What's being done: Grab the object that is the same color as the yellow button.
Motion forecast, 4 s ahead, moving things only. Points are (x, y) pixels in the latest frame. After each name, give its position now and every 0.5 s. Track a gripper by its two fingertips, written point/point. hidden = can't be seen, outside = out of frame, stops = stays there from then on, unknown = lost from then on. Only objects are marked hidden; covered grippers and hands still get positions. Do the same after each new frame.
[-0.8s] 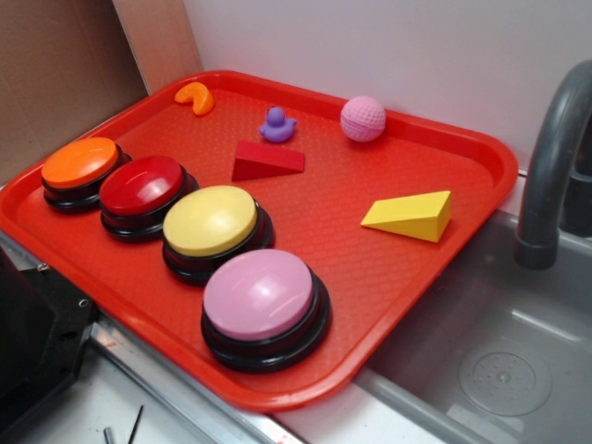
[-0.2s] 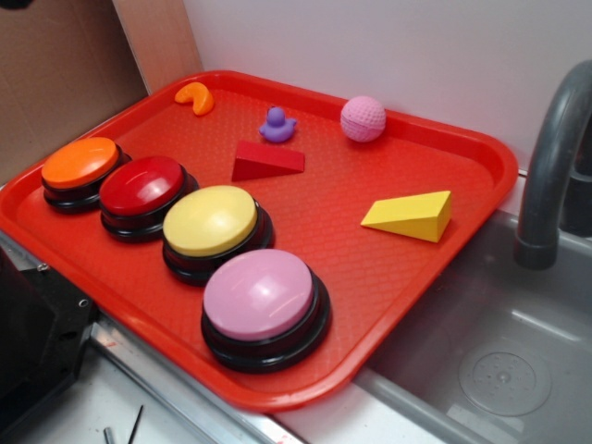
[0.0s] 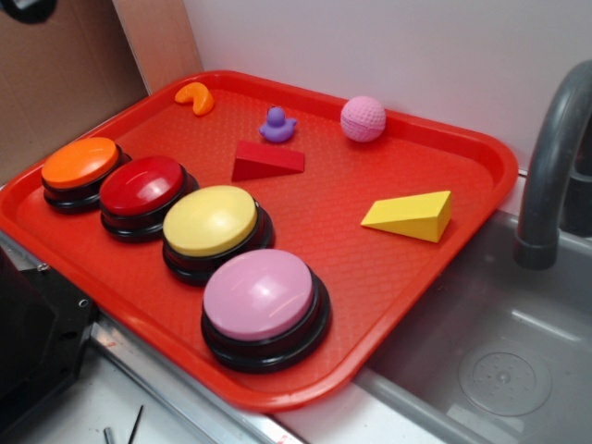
yellow wedge block: (413, 216) (413, 216) (413, 216) (413, 216) (413, 216) (406, 206) (394, 191) (382, 175) (375, 166)
robot's right gripper: (10, 2)/(45, 25) (142, 24)/(162, 67) (263, 77)/(270, 125) (351, 128)/(351, 180) (397, 171)/(394, 224) (415, 204)/(405, 262) (421, 222)/(415, 267) (411, 218)/(407, 263) (329, 124)/(345, 164)

